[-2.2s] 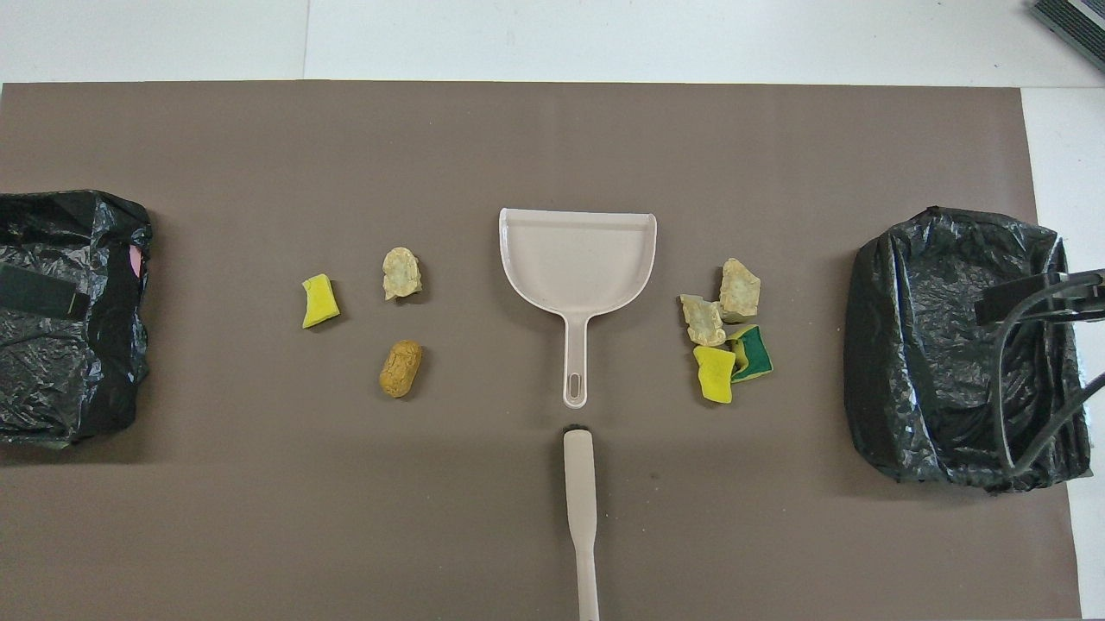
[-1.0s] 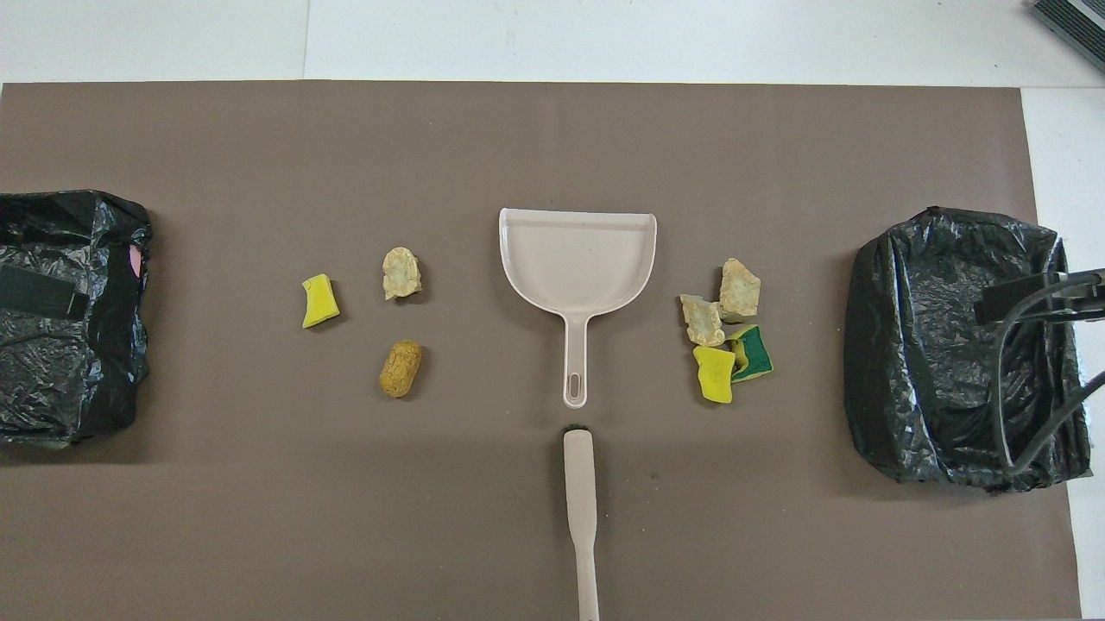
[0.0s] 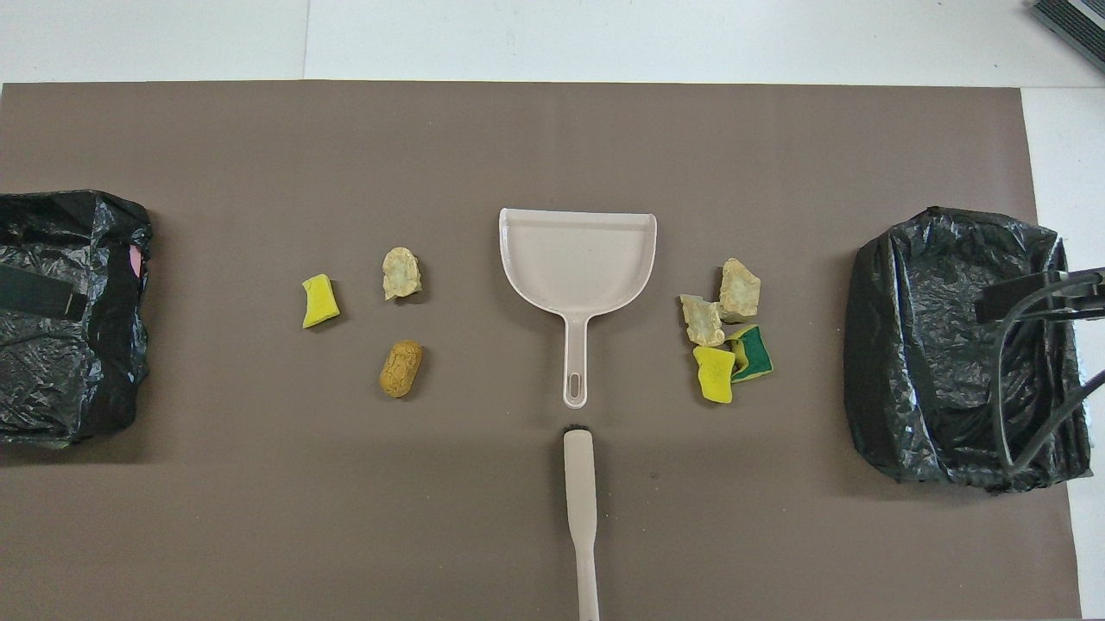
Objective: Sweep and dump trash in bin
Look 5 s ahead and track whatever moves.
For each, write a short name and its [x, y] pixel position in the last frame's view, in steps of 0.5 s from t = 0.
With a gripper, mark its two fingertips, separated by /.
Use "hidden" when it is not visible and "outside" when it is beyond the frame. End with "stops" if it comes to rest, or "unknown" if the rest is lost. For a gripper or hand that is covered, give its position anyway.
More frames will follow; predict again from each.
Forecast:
beige hand brush: [582, 524] [582, 524] [582, 524] [582, 524] [582, 524] [582, 524] [582, 524] [582, 524] [583, 525] [581, 526] [540, 523]
robot's left gripper: [66, 308]/outside [64, 308]/outside [66, 308]/outside [115, 317]/[8, 293] [318, 401]/[221, 373] [500, 480]/[419, 463] [583, 544]/[513, 535] [617, 579]/[549, 574] [612, 586]/[558, 583] [593, 581]/[574, 580] [541, 582]/[523, 580]
robot's right gripper: [1085, 306]/[985, 310] [1085, 306]/[984, 310] [1085, 306]/[985, 310] [1085, 306]/[985, 310] [1086, 306]/[985, 310] [1087, 307]/[986, 310] [1088, 307]/[987, 310] [1088, 307]/[987, 311] [1067, 309]/[968, 314] [985, 297]/[891, 303] [835, 274]/[751, 273]

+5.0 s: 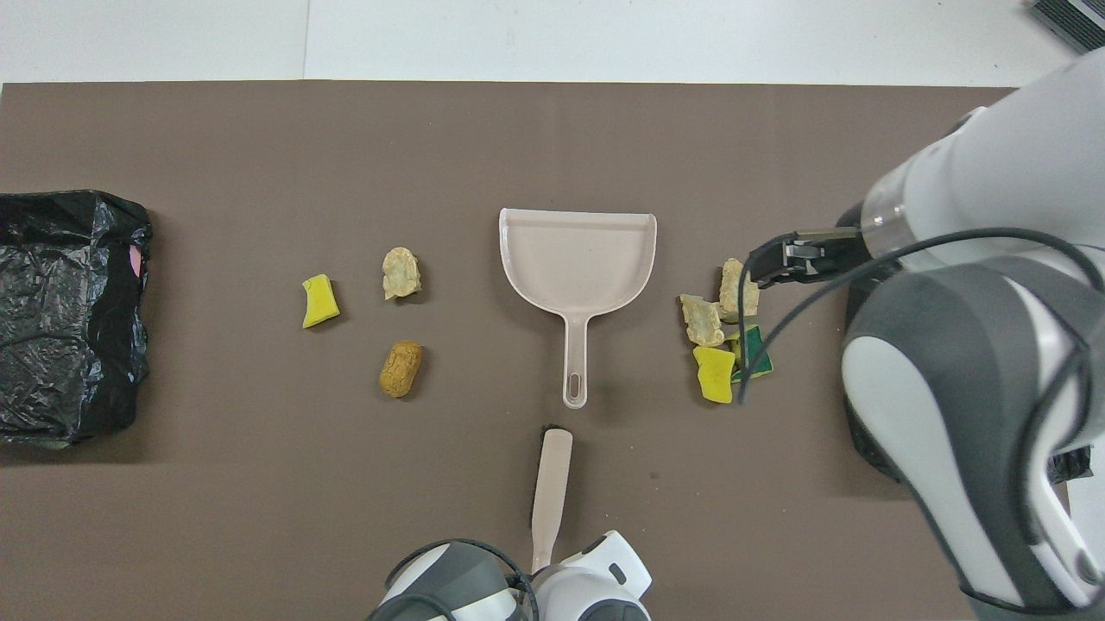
beige dustpan: [577, 276] [577, 276] [577, 276] [577, 276] [578, 276] [580, 276] [595, 262] [613, 276] [618, 312] [614, 337] [563, 385]
beige hand brush: [546, 526] [451, 470] [353, 393] [254, 323] [230, 308] [240, 308] [282, 317] [327, 337] [327, 348] [313, 348] [315, 369]
yellow sponge piece: [319, 300] [319, 300] [319, 300] [319, 300] [319, 300] [319, 300] [339, 312] [366, 338] [367, 347] [352, 339] [346, 350]
pale food scrap: [401, 273] [401, 273] [401, 273] [401, 273] [401, 273] [401, 273] [401, 273] [419, 281] [436, 291] stops
robot's left gripper: [548, 583]/[530, 581] [454, 525]/[434, 522] [355, 451]/[335, 449] [245, 374]/[224, 371] [202, 356]/[184, 353] [234, 360]/[216, 356] [282, 367]/[266, 360] [308, 390]/[294, 379] [296, 398]/[278, 391] [313, 412]/[295, 411] [329, 419]/[311, 422]
robot's right gripper: [847, 277]/[761, 276] [671, 260]/[601, 246] [607, 309]/[541, 298] [606, 360]/[543, 352] [599, 362]/[544, 355] [583, 355]/[562, 352] [611, 339]/[588, 339] [694, 361]/[672, 374] [738, 347]/[730, 370] [691, 352]/[691, 375] [662, 375]/[661, 397]

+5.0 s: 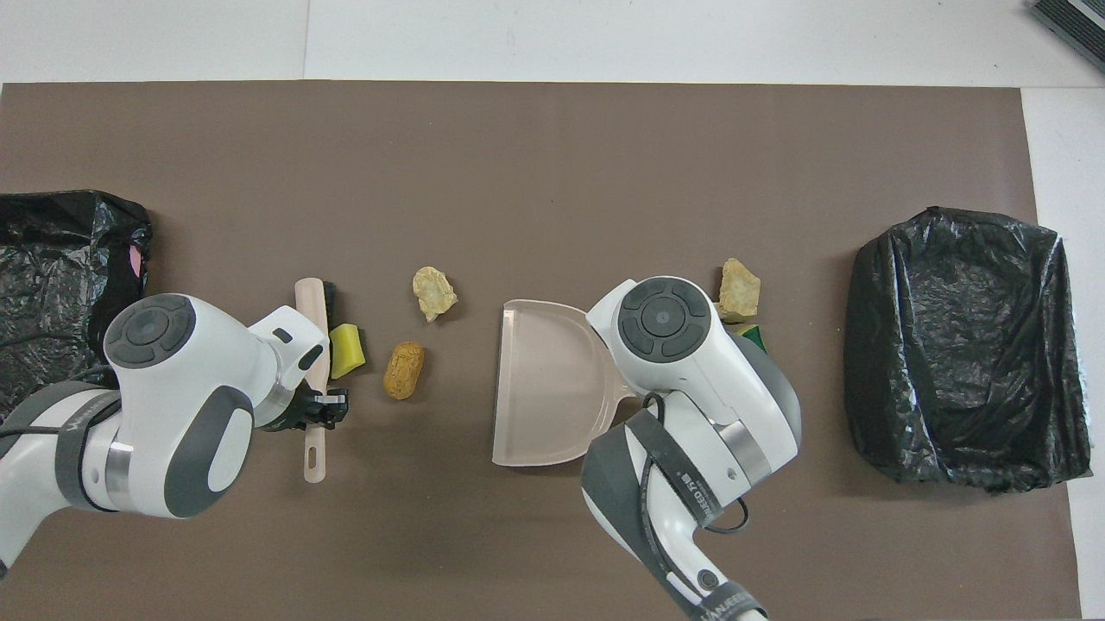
beige hand brush: [314, 369] [368, 387] [461, 417] [499, 394] [461, 339] [418, 308] [393, 291] [379, 296] [429, 343] [496, 400] [498, 417]
yellow sponge piece: [345, 350] [401, 363] [492, 385] [531, 362] [498, 312] [459, 288] [436, 279] [416, 278] [460, 305] [555, 368] [570, 374]
pale food scrap: [433, 293] [435, 294] [437, 296] [439, 297] hidden hidden [439, 296] [442, 295] [483, 321] [537, 339] [544, 348]
brown nugget: [404, 369] [441, 390] [506, 427] [533, 441] stops
robot's left gripper: [327, 419]/[309, 422] [404, 445]/[386, 446] [490, 472]/[472, 474] [529, 447]/[511, 449] [491, 401]/[473, 404] [411, 355]/[395, 354] [386, 341]/[370, 341] [373, 348]/[357, 346] [424, 395]/[408, 392] [499, 452]/[481, 449] [490, 468]/[471, 466]

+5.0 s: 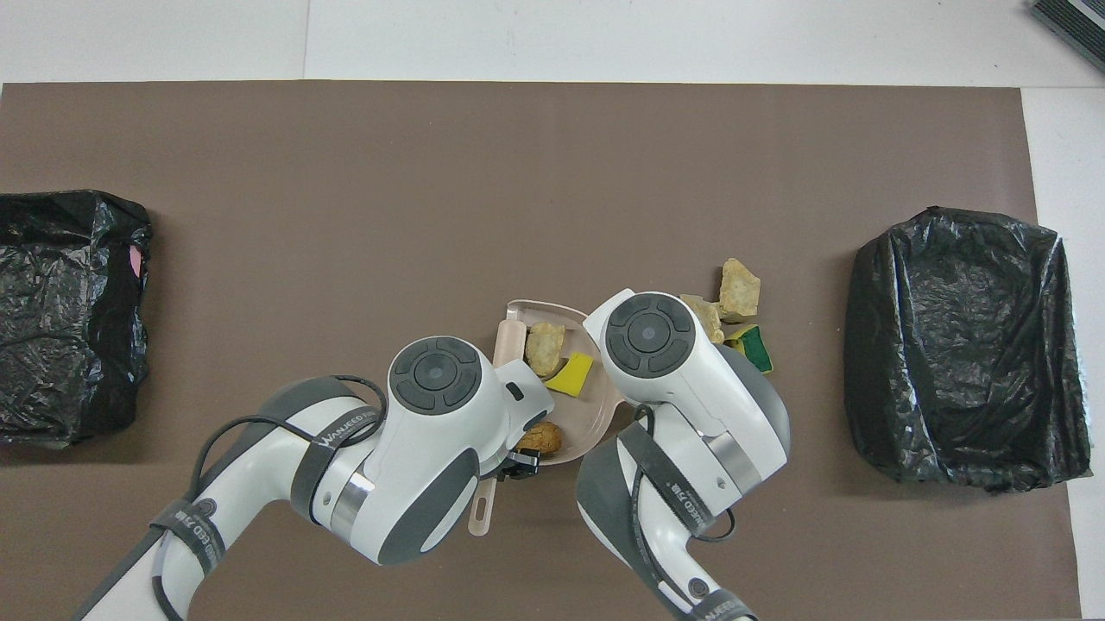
beige dustpan: [565, 385] [565, 385] [608, 328] [737, 262] [904, 233] [1034, 263] [1061, 289] [1072, 315] [1081, 321] [1085, 323] [1091, 319]
beige hand brush: [501, 417] [460, 404] [412, 437] [460, 503] [502, 553] stops
yellow sponge piece: [570, 374] [570, 374] [615, 320] [742, 260] [913, 234] [1054, 261] [1072, 287] [1058, 315] [1049, 324] [1039, 329] [1026, 333]
pale food scrap: [544, 348] [544, 348] [591, 288] [728, 220] [906, 189] [1048, 216] [1057, 244] [1035, 283] [1028, 295] [984, 278] [960, 268]
brown nugget: [535, 438] [532, 438] [565, 381] [680, 315] [842, 285] [980, 311] [1006, 342] [971, 370] [965, 346] [967, 332] [967, 333]
robot's left gripper: [493, 469]/[475, 467] [432, 463]/[411, 463] [422, 513]/[401, 513] [502, 582]/[483, 584] outside outside outside [528, 583]/[459, 580] [464, 435]/[388, 434] [324, 334]/[236, 334] [153, 343]/[49, 336]
robot's right gripper: [661, 380]/[659, 401] [670, 372]/[666, 394] [755, 322]/[748, 345] [909, 274]/[896, 296] [1044, 281]/[1030, 302] outside outside outside outside outside outside

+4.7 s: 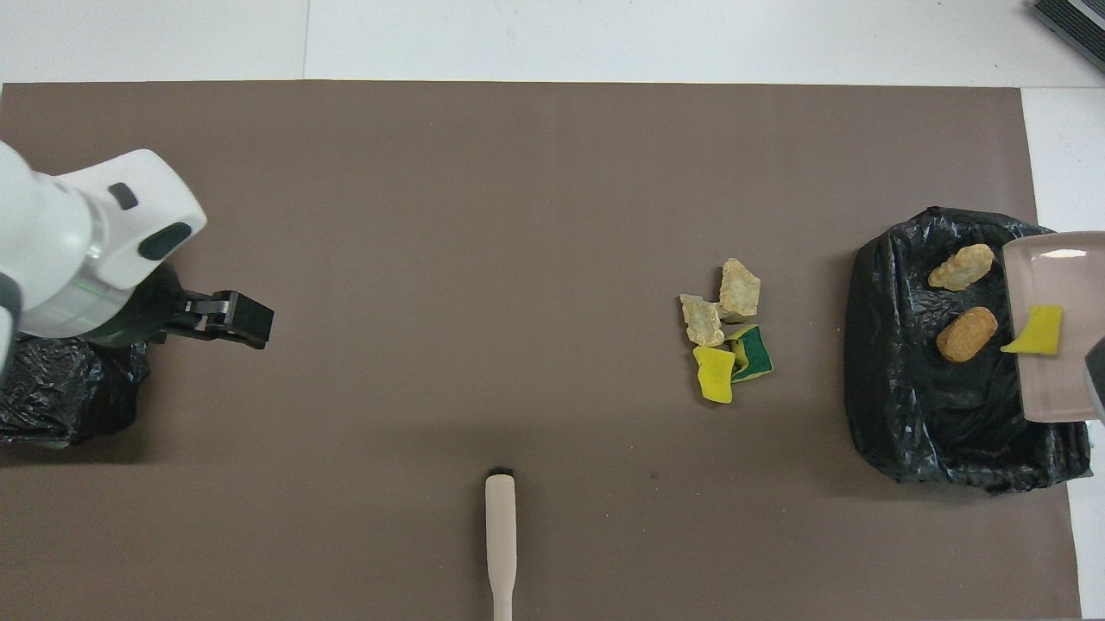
beige dustpan: [1086, 324] [1094, 316] [1098, 310] [1080, 299] [949, 267] [784, 255] [681, 255] [589, 255] [514, 263] [505, 272] [509, 274]
yellow sponge piece: [1036, 331] [1021, 333] [1012, 335] hidden hidden [1010, 324] stops
robot's left gripper: [250, 337]/[156, 333] [137, 339]/[29, 330] [128, 335]/[19, 326] [112, 332]/[2, 325] stops
robot's right gripper: outside outside outside outside [1089, 319]/[1066, 345] [880, 340]/[855, 356] [719, 335]/[694, 343] [590, 335]/[566, 337] [510, 348]/[487, 348] [518, 352]/[496, 352] [526, 350]/[504, 351]

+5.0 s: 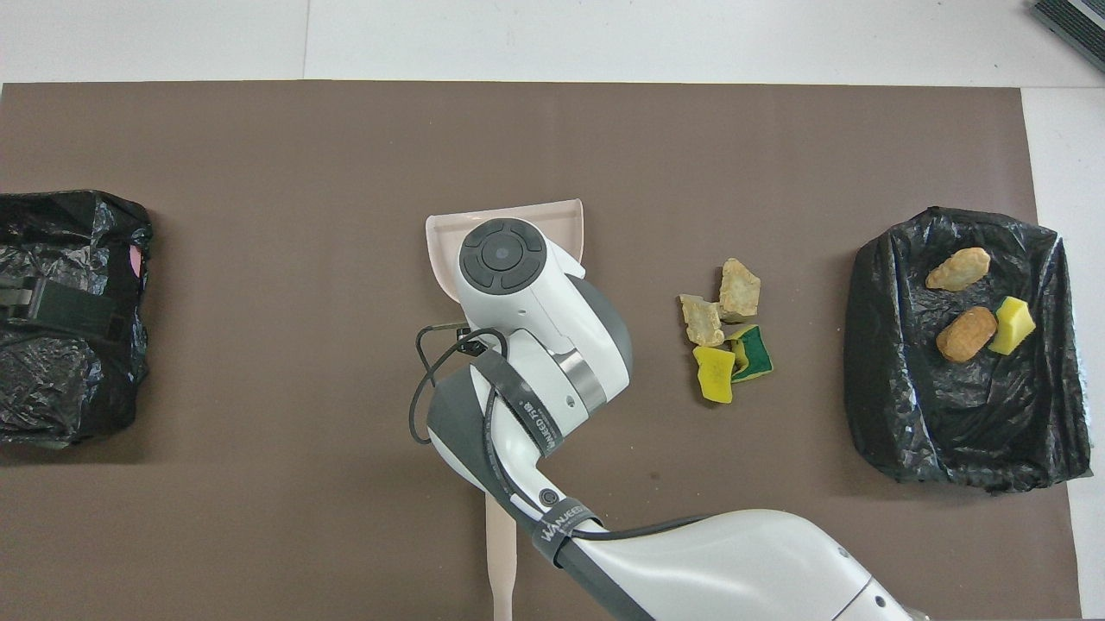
robot's left gripper: [105, 331]/outside [105, 331]/outside [105, 331]/outside [105, 331]/outside [105, 331]/outside [105, 331]/outside [186, 327]/[81, 315] [376, 326]/[290, 319] [504, 338]/[433, 340] [526, 334]/[460, 337] [530, 336]/[466, 339]
robot's right gripper: [525, 350]/[504, 351] [519, 352]/[497, 353] [517, 349]/[492, 349] [535, 344]/[469, 344] [562, 413]/[485, 419] [560, 571]/[485, 577] outside outside outside outside outside

